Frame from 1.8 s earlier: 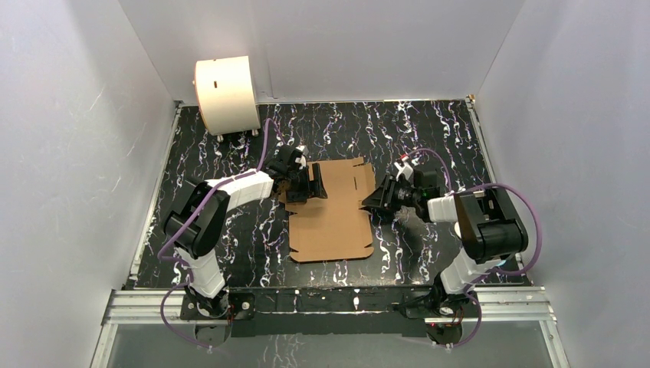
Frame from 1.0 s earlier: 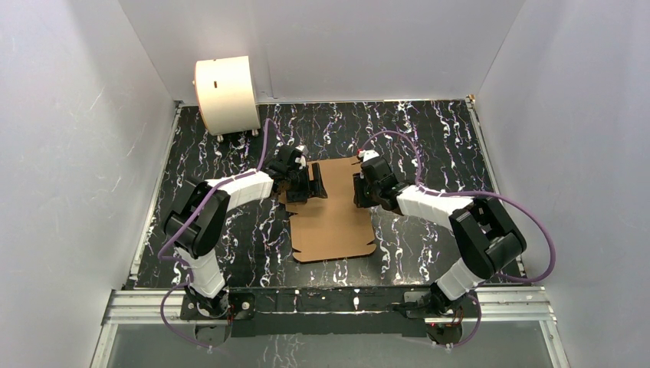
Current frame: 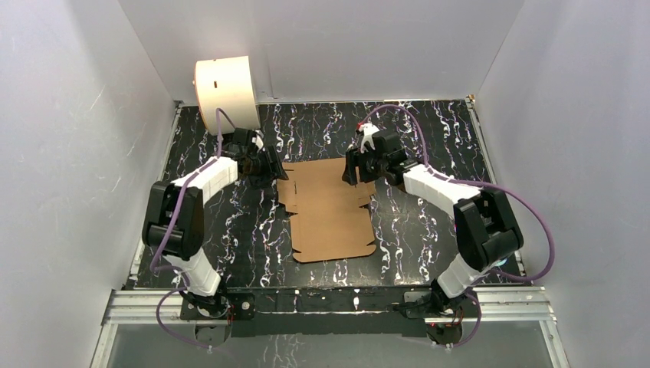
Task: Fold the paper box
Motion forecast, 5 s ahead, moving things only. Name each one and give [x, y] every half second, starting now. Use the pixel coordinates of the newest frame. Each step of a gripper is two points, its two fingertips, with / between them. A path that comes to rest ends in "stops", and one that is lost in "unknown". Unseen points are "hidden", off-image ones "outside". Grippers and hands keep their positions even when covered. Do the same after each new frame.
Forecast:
brown cardboard box blank: [328, 209] [329, 209] [330, 208] [333, 208] [334, 209] [334, 211] [331, 215] [328, 215] [327, 214] [322, 221] [321, 225]
robot's left gripper: [272, 185]/[287, 178] [281, 181]/[286, 179] [287, 177]/[288, 177] [291, 174]/[292, 173] [293, 172]/[294, 172] [293, 172]/[295, 172] [291, 177]/[295, 176] [286, 178]/[293, 177] [286, 176]/[293, 175] [282, 191]/[289, 190] [272, 190]/[283, 188]
robot's right gripper: [343, 177]/[359, 173] [335, 170]/[350, 163] [334, 162]/[347, 151] [343, 163]/[352, 153] [342, 165]/[346, 158] [343, 162]/[343, 162] [345, 169]/[345, 169] [338, 166]/[338, 166] [336, 161]/[336, 161] [330, 175]/[330, 175] [331, 182]/[331, 182]

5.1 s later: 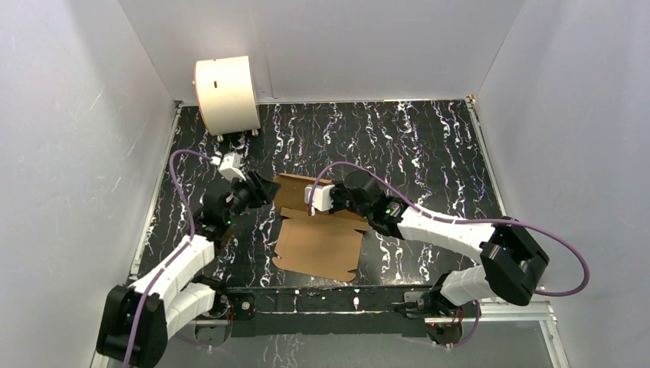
robot's left gripper: [268, 186]/[279, 183] [275, 167]/[284, 164] [275, 173]/[287, 167] [278, 182]/[289, 173] [281, 176]/[289, 169] [284, 179]/[288, 176] [280, 187]/[288, 181] [275, 182]/[287, 176] [281, 176]/[291, 168] [278, 172]/[288, 166] [279, 176]/[284, 174]

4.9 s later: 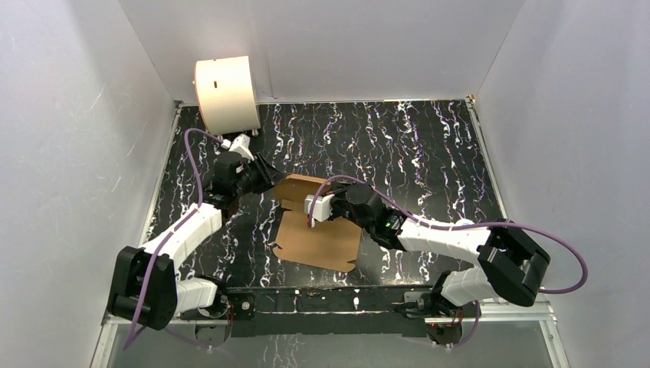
robot's left gripper: [280, 177]/[285, 174] [283, 182]/[288, 179] [283, 185]/[290, 183] [277, 199]/[285, 196] [277, 206]/[287, 202] [282, 208]/[290, 204] [292, 206]/[299, 204] [283, 199]/[292, 198] [261, 191]/[271, 188] [266, 190]/[275, 190] [273, 189]/[274, 190]

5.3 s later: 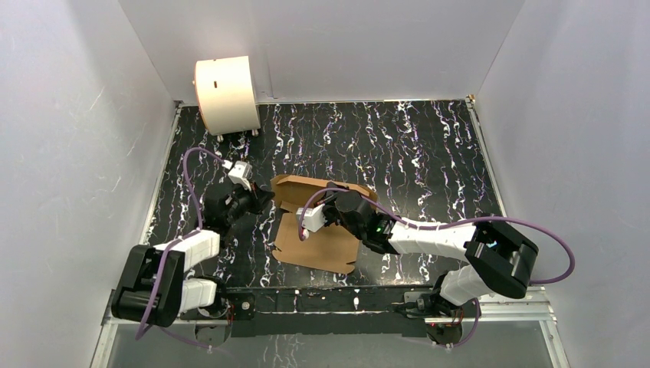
brown cardboard box blank: [321, 222] [326, 220] [330, 215] [329, 216] [330, 215] [332, 212] [335, 209] [339, 207] [340, 205] [332, 212] [328, 215]
robot's left gripper: [274, 193]/[275, 193] [281, 196]/[282, 197] [280, 197]/[283, 198] [265, 186]/[278, 189] [279, 187]/[281, 188] [281, 183]/[282, 184] [285, 185]/[287, 185] [294, 186]/[296, 187] [300, 185]/[303, 186] [303, 196]/[308, 198] [293, 188]/[302, 191]
robot's right gripper: [328, 184]/[328, 184] [329, 178]/[329, 178] [330, 175]/[330, 175] [331, 178]/[331, 178] [332, 177]/[332, 177] [334, 171]/[334, 171] [334, 169]/[334, 169] [335, 164]/[335, 164] [333, 165]/[333, 165] [329, 180]/[329, 180] [330, 181]/[330, 181]

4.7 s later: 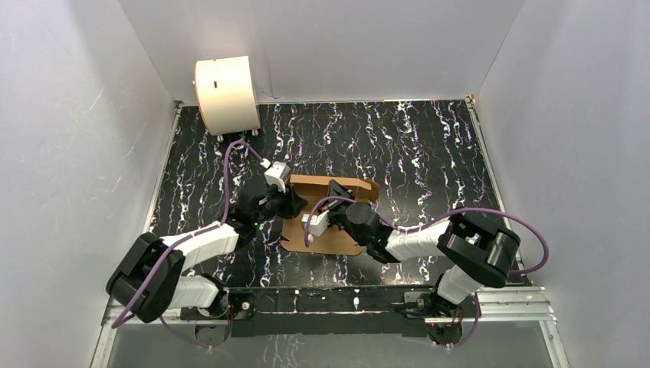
robot's left gripper: [301, 199]/[307, 201] [288, 182]/[297, 186] [259, 176]/[269, 176] [271, 194]/[280, 195] [281, 198]/[290, 200] [281, 191]/[290, 194] [285, 186]/[294, 190] [289, 181]/[296, 184] stops

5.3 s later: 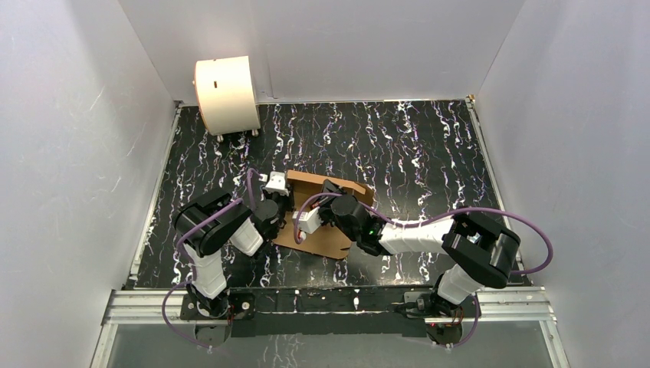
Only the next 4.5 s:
robot's left gripper: [288, 182]/[292, 182] [284, 182]/[290, 183] [281, 178]/[290, 178] [282, 176]/[287, 176] [278, 176]/[284, 176] [266, 179]/[281, 179] [256, 189]/[276, 186] [259, 181]/[283, 177] [260, 174]/[282, 168] [270, 175]/[290, 169]
robot's right gripper: [325, 182]/[325, 182] [323, 183]/[323, 183] [323, 183]/[323, 183] [321, 183]/[321, 183] [319, 184]/[319, 184] [319, 180]/[319, 180] [320, 179]/[320, 179] [325, 188]/[325, 174] [334, 184]/[353, 165] [352, 175]/[370, 172]

